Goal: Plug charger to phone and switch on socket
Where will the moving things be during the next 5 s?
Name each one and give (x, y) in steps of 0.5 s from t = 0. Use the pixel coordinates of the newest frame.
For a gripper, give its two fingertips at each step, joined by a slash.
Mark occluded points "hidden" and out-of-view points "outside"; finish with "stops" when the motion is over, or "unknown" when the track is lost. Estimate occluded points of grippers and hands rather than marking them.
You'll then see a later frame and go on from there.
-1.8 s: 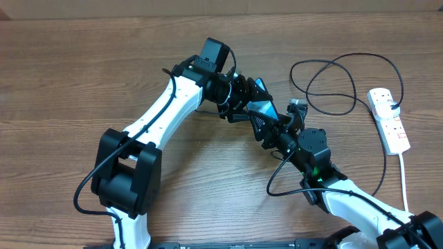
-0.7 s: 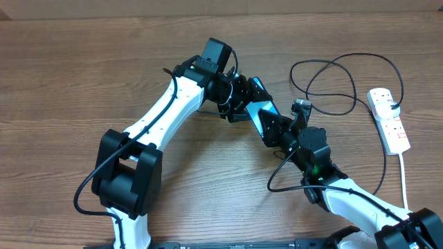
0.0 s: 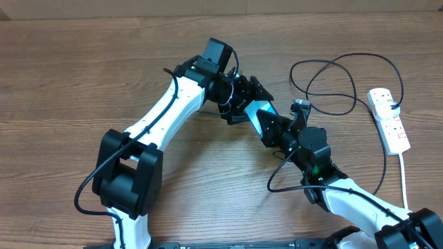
Galaxy smartphone: (262, 114) (256, 116) (241, 128) (228, 136) (220, 137) (211, 139) (211, 138) (212, 139) (213, 140) (215, 139) (218, 133)
robot's left gripper: (253, 118)/(271, 100) (243, 114)/(263, 91) (193, 104)/(212, 80) (154, 109)/(182, 91) (129, 134)/(164, 120) (104, 167)/(142, 150) (133, 172)/(157, 143) (170, 160)/(183, 130) (204, 145)/(218, 119) (212, 139)/(217, 127) (215, 129)/(216, 128)
robot's right gripper: (260, 113)/(260, 113) (256, 117)/(256, 117) (244, 131)/(244, 131) (235, 144)/(235, 144) (230, 136)/(230, 136) (218, 142)/(218, 142) (218, 142)/(218, 142) (218, 142)/(218, 142) (219, 145)/(219, 145) (219, 142)/(219, 142) (221, 136)/(221, 136)

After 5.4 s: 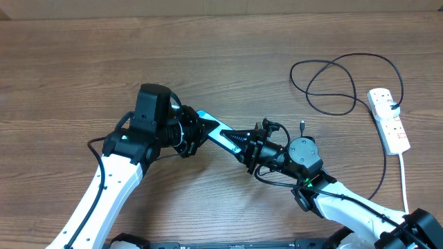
Galaxy smartphone: (218, 132) (217, 128) (213, 136) (209, 144) (215, 147) stops
robot's left gripper: (216, 128)/(216, 128) (215, 124)/(215, 124) (193, 126)/(193, 126) (196, 141)/(196, 141) (223, 140)/(223, 140) (220, 140)/(221, 140) stops
robot's right gripper: (222, 136)/(221, 137) (221, 130)/(217, 153) (222, 141)/(225, 171) (226, 147)/(245, 152) (260, 118)/(288, 124) (288, 125)/(318, 131) (292, 131)/(309, 135) (293, 128)/(309, 133) (296, 128)/(308, 131) (295, 130)/(300, 131) (289, 132)/(296, 134)

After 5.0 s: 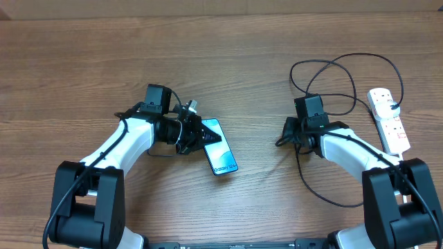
Galaxy smartphone: (218, 147) (218, 146) (218, 131) (217, 116) (217, 105) stops
black charger cable: (343, 116) (340, 117) (333, 123) (326, 130) (321, 131) (319, 128) stops
robot's left gripper: (218, 140)/(219, 140) (218, 140)/(218, 140) (225, 120)/(225, 119) (222, 108)/(222, 108) (222, 97)/(222, 97) stops
robot's right gripper: (289, 132)/(296, 134) (290, 136)/(290, 136) (269, 162)/(269, 162) (254, 162)/(254, 162) (233, 172)/(233, 172) (228, 154)/(228, 154) (234, 146)/(234, 146) stops

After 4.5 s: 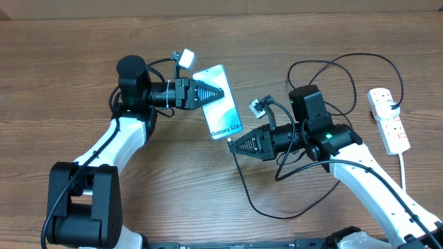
robot's right gripper: (233, 148)/(233, 148) (233, 148)/(233, 148) (232, 148)/(232, 148) (233, 147)/(233, 147) (233, 147)/(233, 147) (233, 147)/(233, 147) (233, 147)/(233, 147) (232, 144)/(232, 144) (232, 140)/(232, 140) (232, 138)/(232, 138) (232, 134)/(232, 134)

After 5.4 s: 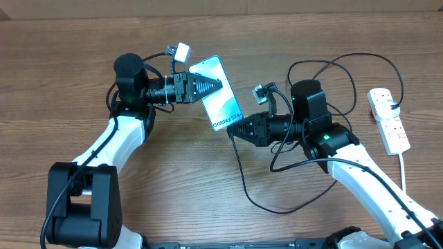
Galaxy smartphone: (216, 93) (210, 95) (198, 94) stops
black charger cable: (319, 124) (322, 128) (328, 128) (329, 128) (330, 128) (330, 128) (330, 128) (330, 128) (330, 128) (328, 128) (325, 128)
robot's left gripper: (221, 87)/(221, 87) (221, 90)/(221, 90) (201, 87)/(201, 87) stops
robot's right gripper: (231, 128)/(231, 128) (233, 135)/(233, 135) (274, 132)/(274, 132) (273, 138)/(281, 139) (260, 136)/(289, 139) (267, 123)/(299, 127) (279, 113)/(309, 125) (282, 136)/(302, 146) (283, 140)/(291, 143) (277, 144)/(277, 144) (253, 137)/(253, 137)

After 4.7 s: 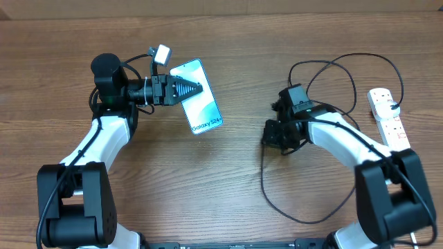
Galaxy smartphone: (197, 96) (197, 94) (204, 96) (213, 98) (217, 100) (217, 99) (217, 98) stops
black charger cable: (327, 128) (323, 127) (322, 127) (320, 127) (320, 127) stops
robot's left gripper: (201, 89)/(201, 89) (201, 87)/(201, 87) (209, 90)/(209, 90) (221, 93)/(221, 93) stops
robot's right gripper: (264, 142)/(264, 142) (246, 145)/(246, 145) (235, 155)/(235, 155) (233, 151)/(233, 151) (233, 149)/(233, 149) (232, 146)/(232, 146) (231, 145)/(231, 144) (230, 140)/(230, 140) (230, 138)/(230, 138) (233, 135)/(233, 135) (226, 138)/(226, 138)

